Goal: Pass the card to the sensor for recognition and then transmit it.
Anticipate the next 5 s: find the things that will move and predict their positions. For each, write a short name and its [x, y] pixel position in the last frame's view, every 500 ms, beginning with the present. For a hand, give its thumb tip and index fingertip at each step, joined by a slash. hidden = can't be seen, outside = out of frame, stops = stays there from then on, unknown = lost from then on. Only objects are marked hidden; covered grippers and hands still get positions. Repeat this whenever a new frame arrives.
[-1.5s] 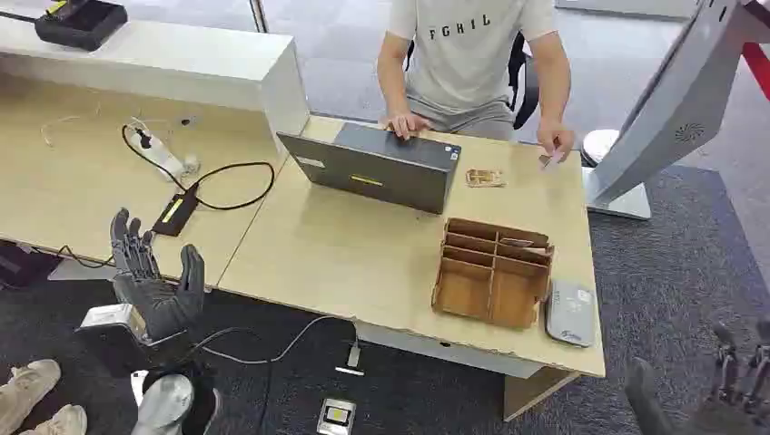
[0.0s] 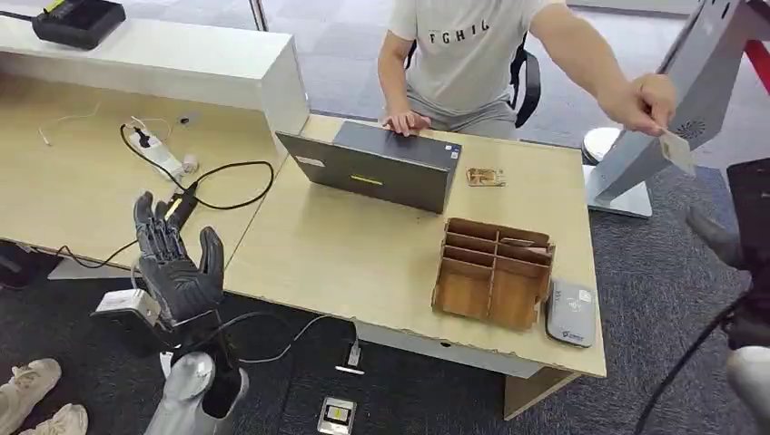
white ID card: [677, 153] [679, 166] [680, 180] [682, 211] [684, 266] [686, 321] [655, 327] [624, 333] [588, 323] [583, 317] [627, 333]
left robot hand: [208, 231]/[146, 195] [211, 232]/[150, 196] [215, 233]/[155, 197] [212, 235]/[152, 201] [200, 241]/[137, 209] [188, 246]/[122, 216] [155, 217]/[78, 186] [123, 187]/[34, 156] [105, 161]/[8, 129] [101, 158]/[0, 123] [102, 188]/[0, 148]
right robot hand: [691, 210]/[768, 180] [689, 204]/[739, 182] [687, 198]/[709, 183] [686, 216]/[690, 205] [686, 270]/[687, 257] [686, 324]/[685, 309] [656, 331]/[656, 317] [627, 337]/[626, 325] [591, 328]/[592, 316] [586, 322]/[587, 310] [631, 337]/[632, 325]
human hand on the right: [659, 132]/[668, 125] [638, 145]/[647, 139] [617, 158]/[626, 154] [591, 167]/[600, 165] [558, 170]/[567, 171] [525, 173]/[533, 177] stops

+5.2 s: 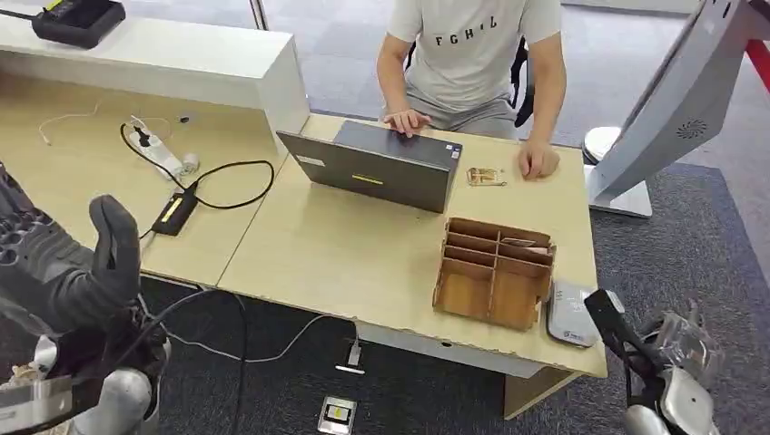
white ID card: [645, 339] [629, 331] [614, 324] [598, 316] [582, 308] [643, 263] [695, 205] [662, 172] [645, 174] [666, 187] [637, 174]
left robot hand: [102, 199]/[0, 159] [97, 199]/[0, 162] [93, 198]/[0, 165] [88, 197]/[0, 168] [66, 203]/[0, 192] [58, 203]/[0, 187] [69, 203]/[0, 167] [94, 201]/[5, 142] [106, 203]/[24, 145] [126, 195]/[51, 137] [132, 193]/[59, 135]
right robot hand: [648, 342]/[650, 330] [632, 335]/[634, 323] [616, 328]/[618, 315] [600, 321]/[603, 308] [585, 311]/[587, 299] [647, 267]/[649, 254] [700, 210]/[698, 197] [666, 178]/[662, 163] [651, 179]/[648, 163] [672, 193]/[671, 175] [671, 198]/[699, 159]
human hand on the left: [431, 120]/[416, 127] [430, 120]/[416, 127] [430, 119]/[416, 127] [430, 119]/[416, 127] [430, 119]/[419, 129] [429, 121]/[412, 141] [427, 121]/[410, 142] [427, 121]/[410, 138] [425, 120]/[410, 135] [428, 119]/[413, 129] [428, 119]/[414, 127]
human hand on the right: [525, 172]/[533, 177] [525, 172]/[533, 177] [525, 173]/[533, 177] [525, 173]/[533, 177] [525, 173]/[533, 178] [525, 173]/[533, 177] [525, 173]/[533, 177] [525, 173]/[533, 177] [551, 134]/[571, 147] [621, 167]/[638, 181] [617, 164]/[630, 173]

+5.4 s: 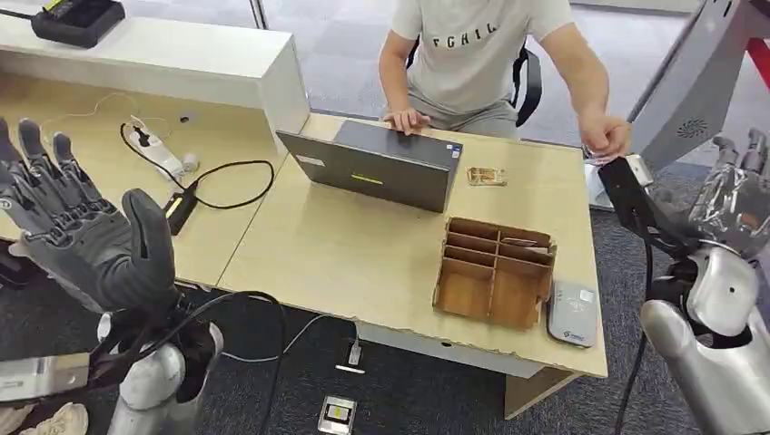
white ID card: [603, 157] [525, 156] [519, 156] hidden hidden hidden hidden hidden hidden hidden hidden
left robot hand: [135, 192]/[61, 136] [146, 184]/[81, 131] [148, 177]/[83, 127] [112, 187]/[39, 141] [109, 189]/[37, 142] [117, 185]/[51, 137] [128, 183]/[64, 135] [131, 182]/[67, 135] [131, 180]/[65, 131] [128, 181]/[59, 131] [125, 184]/[54, 133]
right robot hand: [664, 199]/[721, 141] [650, 234]/[711, 155] [550, 252]/[567, 195] [489, 255]/[487, 204] [511, 250]/[524, 195] [557, 264]/[588, 205] [551, 268]/[583, 215] [546, 256]/[579, 200] [527, 250]/[553, 195] [514, 248]/[536, 200] [512, 248]/[531, 206]
human hand on the right: [598, 150]/[608, 155] [522, 143]/[532, 147] [505, 133]/[520, 148] [506, 161]/[527, 187] stops

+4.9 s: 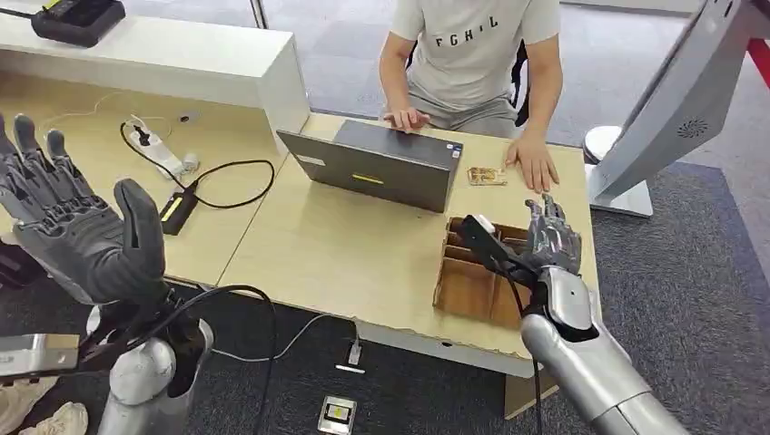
wooden desk organizer: [493, 273] [493, 273] [494, 274] [501, 287] [508, 294] stops
left robot hand: [125, 183]/[55, 132] [123, 189]/[48, 138] [120, 191]/[47, 142] [120, 189]/[48, 141] [121, 188]/[50, 141] [121, 188]/[50, 141] [119, 185]/[51, 139] [122, 180]/[56, 135] [129, 178]/[65, 132] [138, 179]/[79, 133] [143, 178]/[85, 132]
right robot hand: [511, 248]/[529, 203] [515, 249]/[535, 215] [527, 252]/[540, 233] [533, 255]/[544, 239] [535, 255]/[552, 230] [535, 252]/[564, 210] [537, 254]/[558, 221] [541, 257]/[554, 238] [547, 258]/[574, 221] [574, 237]/[616, 180] [632, 198]/[695, 107]

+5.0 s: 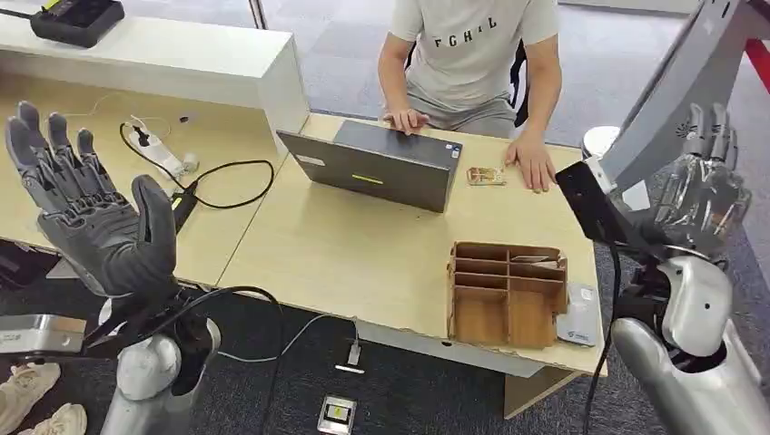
left robot hand: [143, 178]/[85, 132] [144, 179]/[85, 132] [135, 186]/[72, 138] [125, 169]/[70, 127] [116, 152]/[67, 114] [106, 140]/[57, 101] [101, 139]/[46, 100] [97, 138]/[41, 100] [91, 136]/[32, 99] [83, 137]/[20, 99] [71, 144]/[5, 105]
right robot hand: [632, 198]/[695, 107] [584, 234]/[621, 156] [520, 260]/[539, 193] [549, 257]/[570, 199] [578, 253]/[601, 201] [597, 245]/[618, 191] [582, 248]/[598, 192] [553, 250]/[562, 198] [533, 258]/[541, 209] [526, 259]/[522, 239] [524, 258]/[520, 227]

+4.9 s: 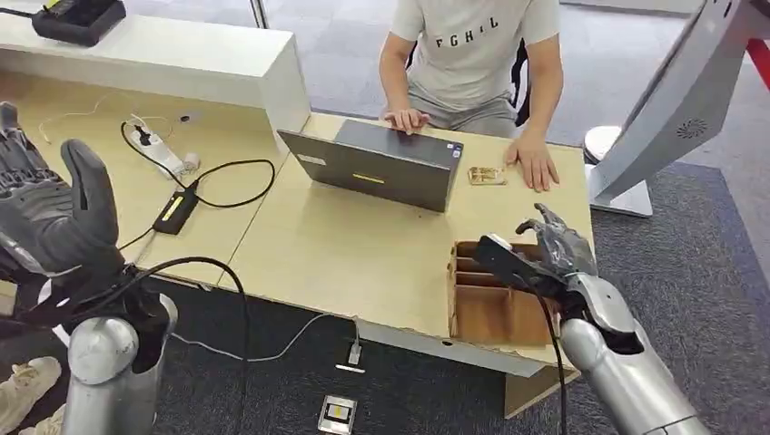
left robot hand: [72, 143]/[6, 105] [66, 146]/[3, 109] [60, 148]/[0, 113] [60, 147]/[0, 113] [63, 143]/[3, 108] [66, 139]/[6, 104] [71, 139]/[12, 103] [75, 149]/[13, 114] [72, 158]/[10, 123] [67, 159]/[4, 124] [60, 159]/[1, 126]
right robot hand: [523, 258]/[519, 230] [526, 258]/[528, 218] [533, 258]/[539, 215] [555, 263]/[558, 243] [566, 267]/[572, 230] [589, 264]/[600, 213] [637, 237]/[662, 182] [617, 252]/[640, 193] [581, 273]/[590, 212] [562, 277]/[565, 219] [541, 276]/[538, 219]
human hand on the left: [428, 118]/[416, 125] [428, 118]/[416, 125] [428, 118]/[416, 125] [428, 118]/[416, 125] [428, 118]/[416, 125] [428, 118]/[416, 125] [428, 118]/[416, 125] [428, 118]/[416, 125] [429, 118]/[416, 125] [427, 110]/[414, 117] [416, 70]/[403, 76]

